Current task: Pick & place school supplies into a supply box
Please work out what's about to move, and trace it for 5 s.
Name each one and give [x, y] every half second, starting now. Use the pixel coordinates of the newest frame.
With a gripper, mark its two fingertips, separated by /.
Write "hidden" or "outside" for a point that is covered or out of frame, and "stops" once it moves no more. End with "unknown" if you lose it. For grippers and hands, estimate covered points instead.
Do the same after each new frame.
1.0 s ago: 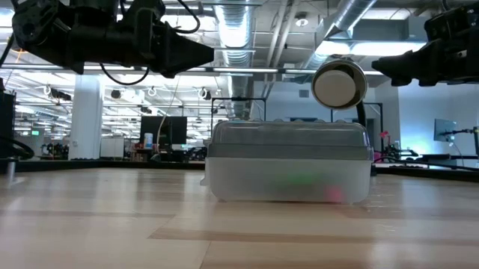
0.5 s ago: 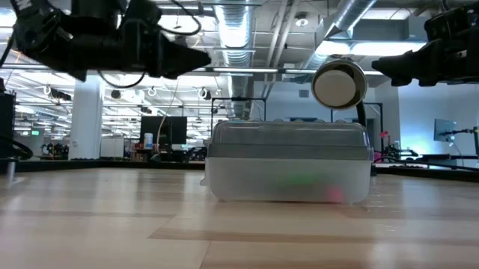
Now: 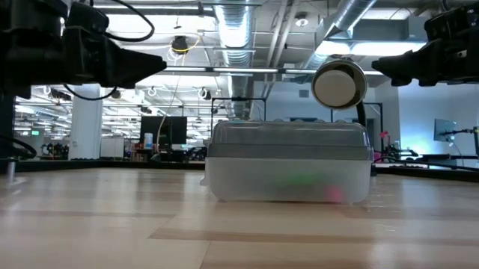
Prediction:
robot's left gripper: [166, 64]/[162, 61] [153, 47]/[149, 44] [123, 45]/[114, 40] [121, 50]/[113, 45] [120, 58]/[111, 54] [120, 60]/[111, 55] [120, 60]/[111, 56] [121, 57]/[111, 53] [120, 68]/[110, 64] stops

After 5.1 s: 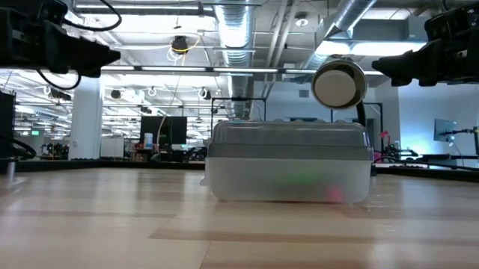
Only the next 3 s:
robot's left gripper: [119, 58]/[108, 54] [100, 31]/[82, 19] [99, 46]/[80, 35] stops

